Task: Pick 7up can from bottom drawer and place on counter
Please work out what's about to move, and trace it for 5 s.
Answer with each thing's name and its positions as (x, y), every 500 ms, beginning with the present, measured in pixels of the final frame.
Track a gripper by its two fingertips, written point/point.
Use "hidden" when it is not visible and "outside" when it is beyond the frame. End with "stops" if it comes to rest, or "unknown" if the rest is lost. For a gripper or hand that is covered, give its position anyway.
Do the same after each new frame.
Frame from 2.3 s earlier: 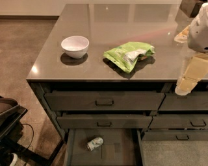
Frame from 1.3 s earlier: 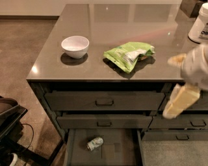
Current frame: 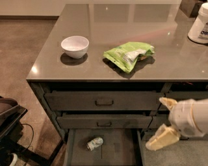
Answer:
robot gripper with yellow fingers: (160, 99)/(148, 147) (151, 123)/(137, 161) (146, 133)/(132, 165) (143, 133)/(128, 165) (136, 130)/(123, 163) (126, 125)/(116, 158) (123, 124)/(114, 156) (116, 129)/(107, 160) (109, 135)/(100, 164) (109, 136)/(98, 164) (108, 136)/(96, 162)

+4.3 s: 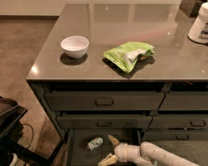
robot gripper with yellow fingers: (109, 136)/(99, 165) (108, 136)/(97, 163) (108, 135)/(96, 161) (108, 134)/(96, 159) (105, 134)/(93, 158) (102, 133)/(90, 157) (99, 133)/(88, 156) (99, 132)/(88, 155) (98, 132)/(88, 155) (97, 133)/(87, 155) (95, 134)/(87, 153)

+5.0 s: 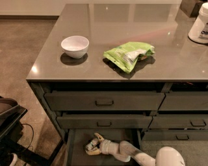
silver and green 7up can: (92, 145) (92, 146) (91, 147) (96, 145) (102, 144) (105, 145) (107, 145) (111, 145) (115, 145) (117, 139) (120, 133)
robot gripper with yellow fingers: (95, 134)/(87, 153) (94, 135)/(87, 154) (93, 136)/(88, 155) (96, 134)/(93, 154) (102, 132)/(100, 153) (103, 133)/(102, 154) (105, 132)/(105, 156) (108, 131)/(108, 158) (113, 130)/(113, 159) (114, 123)/(114, 154) (115, 114)/(117, 151)

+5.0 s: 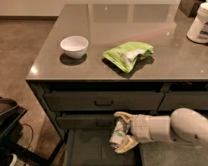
silver and green 7up can: (120, 133) (120, 133) (123, 129) (135, 111) (140, 97) (142, 84) (144, 72) (149, 61) (154, 54) (159, 49) (160, 53)
robot gripper with yellow fingers: (115, 114)/(117, 151) (115, 114)/(117, 151) (117, 110)/(119, 148) (127, 89)/(131, 133) (131, 75)/(137, 120) (133, 63)/(139, 108) (135, 51)/(141, 96) (139, 41)/(147, 81) (145, 36)/(153, 74) (151, 32)/(158, 68) (153, 36)/(159, 70)

